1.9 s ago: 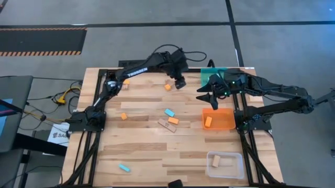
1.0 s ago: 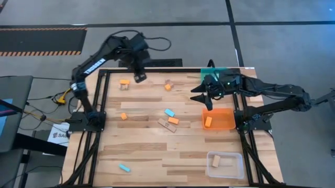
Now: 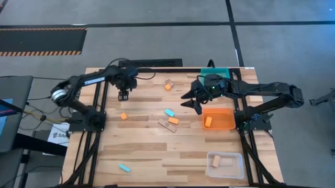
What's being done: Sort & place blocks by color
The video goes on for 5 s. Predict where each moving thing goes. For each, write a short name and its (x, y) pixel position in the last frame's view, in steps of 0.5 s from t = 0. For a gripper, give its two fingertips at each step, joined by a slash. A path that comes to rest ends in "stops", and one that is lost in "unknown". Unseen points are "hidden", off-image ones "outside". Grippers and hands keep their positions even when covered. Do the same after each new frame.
wooden arch block: hidden hidden hidden hidden hidden hidden (188, 139) (200, 146) (219, 159) (217, 158) (214, 158)
robot's left gripper: (126, 87)/(126, 93) (127, 83)/(126, 90) (127, 83)/(127, 90) (125, 88)/(125, 90) (154, 95)/(154, 96) (175, 113)/(173, 115) (184, 132)/(182, 136) (202, 146)/(202, 150) (222, 159)/(222, 163) (220, 156)/(220, 167) (205, 143)/(205, 156)
robot's right gripper: (181, 105)/(181, 98) (183, 109)/(184, 102) (185, 110)/(186, 103) (186, 111)/(186, 104) (186, 111)/(186, 104) (193, 124)/(194, 118) (202, 141)/(206, 136) (215, 155)/(216, 147) (223, 162)/(222, 153) stops

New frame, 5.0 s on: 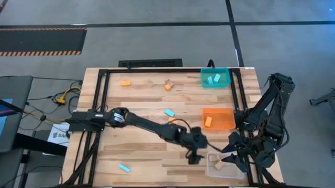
orange rectangular block: (173, 121) (173, 121) hidden hidden hidden (205, 124) (213, 119) (211, 115) stops
robot's left gripper: (205, 143)/(205, 156) (179, 116)/(178, 127) (176, 115)/(173, 124) (177, 116)/(175, 125) (176, 122)/(176, 125) (210, 120)/(211, 123) (217, 118)/(217, 121) (213, 109)/(215, 116) (204, 104)/(206, 115) (177, 102)/(176, 113) (173, 111)/(170, 120)
robot's right gripper: (222, 161)/(221, 152) (217, 153)/(218, 145) (208, 142)/(211, 135) (206, 138)/(209, 132) (206, 139)/(209, 133) (209, 145)/(211, 138) (208, 142)/(209, 135) stops

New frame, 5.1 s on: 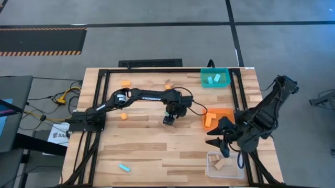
light blue rectangular block: (169, 112) (168, 112) hidden (210, 68) (208, 71) (207, 76) (207, 79) stops
robot's left gripper: (173, 112)/(170, 120) (172, 112)/(171, 115) (188, 104)/(188, 107) (210, 74)/(211, 76) (208, 67)/(210, 68) (207, 69)/(210, 71) (211, 74)/(213, 78) (186, 81)/(188, 87) (169, 73)/(173, 78) (170, 81)/(173, 87) (170, 82)/(173, 85)
robot's right gripper: (206, 142)/(207, 134) (206, 142)/(207, 134) (206, 144)/(208, 136) (206, 143)/(208, 135) (200, 136)/(203, 129) (200, 135)/(202, 129) (200, 135)/(202, 129) (198, 132)/(200, 126) stops

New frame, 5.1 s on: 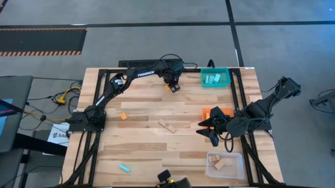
wooden rectangular block: hidden hidden hidden hidden (175, 94) (174, 95) (175, 98) (186, 113) (193, 121) hidden hidden
robot's left gripper: (170, 82)/(172, 85) (170, 83)/(171, 86) (167, 82)/(167, 82) (175, 81)/(175, 81) (171, 94)/(171, 94) (169, 97)/(169, 97) (170, 95)/(170, 95) (171, 95)/(170, 96) (166, 100)/(166, 103) stops
robot's right gripper: (196, 132)/(198, 125) (197, 133)/(199, 126) (197, 133)/(198, 126) (193, 126)/(194, 116) (185, 109)/(187, 98) (177, 103)/(179, 92) (169, 101)/(171, 90) (173, 99)/(175, 94) (203, 146)/(203, 141) (222, 169)/(225, 164) (232, 176)/(234, 170)

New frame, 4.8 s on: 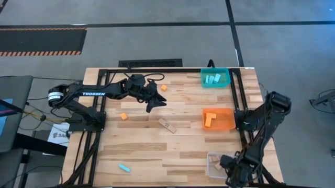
orange rectangular block: (211, 115) (211, 115) (211, 115) (211, 115) (211, 115) (211, 115) (211, 115) (211, 115) (211, 115) (211, 115) (199, 111)
orange cube: (164, 88) (164, 88) (164, 88) (164, 88) hidden hidden hidden (203, 120) (216, 118) (218, 119) (206, 113)
orange plastic bin: (218, 119) (218, 119) (218, 119) (218, 119) (218, 119) (218, 119) (218, 119) (218, 119) (218, 119) (218, 119) (205, 113)
orange rectangular block: (208, 122) (208, 122) (208, 122) (208, 122) (208, 122) (208, 122) (208, 122) (208, 122) hidden (208, 122) (194, 115)
robot's left gripper: (166, 100)/(166, 104) (166, 100)/(166, 104) (160, 88)/(162, 91) (164, 82)/(169, 87) (160, 85)/(167, 89) (161, 86)/(165, 88) (182, 97)/(183, 99) (204, 119)/(204, 122) (218, 117)/(217, 120) (218, 115)/(217, 126) (193, 110)/(194, 119)
robot's right gripper: (231, 177)/(233, 171) (233, 173)/(237, 165) (221, 156)/(226, 149) (212, 144)/(216, 137) (213, 144)/(217, 137) (213, 144)/(217, 136) (213, 143)/(217, 136) (212, 143)/(216, 136) (213, 146)/(217, 139) (215, 143)/(219, 136) (212, 140)/(216, 133)

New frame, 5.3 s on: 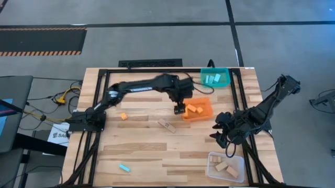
orange rectangular block: (192, 108) (192, 108) (192, 108) (194, 110) (201, 114) (210, 116) stops
orange plastic bin: (196, 110) (196, 110) (196, 110) (199, 111) (206, 115) (215, 119) stops
orange rectangular block: (185, 112) (185, 112) (185, 112) (188, 112) (194, 114) (202, 118) stops
robot's left gripper: (182, 99)/(183, 108) (161, 86)/(164, 93) (144, 90)/(145, 91) (143, 89)/(143, 89) (143, 89)/(143, 89) (144, 88)/(144, 88) (134, 84)/(134, 84) (127, 80)/(129, 83) (126, 79)/(126, 86) (125, 83)/(126, 88) (139, 90)/(140, 91)
robot's right gripper: (210, 136)/(213, 128) (206, 113)/(212, 108) (207, 107)/(207, 107) (210, 114)/(210, 113) (223, 123)/(223, 122) (228, 127)/(228, 127) (220, 121)/(220, 121) (210, 118)/(211, 117) (212, 125)/(213, 124) (213, 128)/(214, 127) (213, 128)/(214, 126)

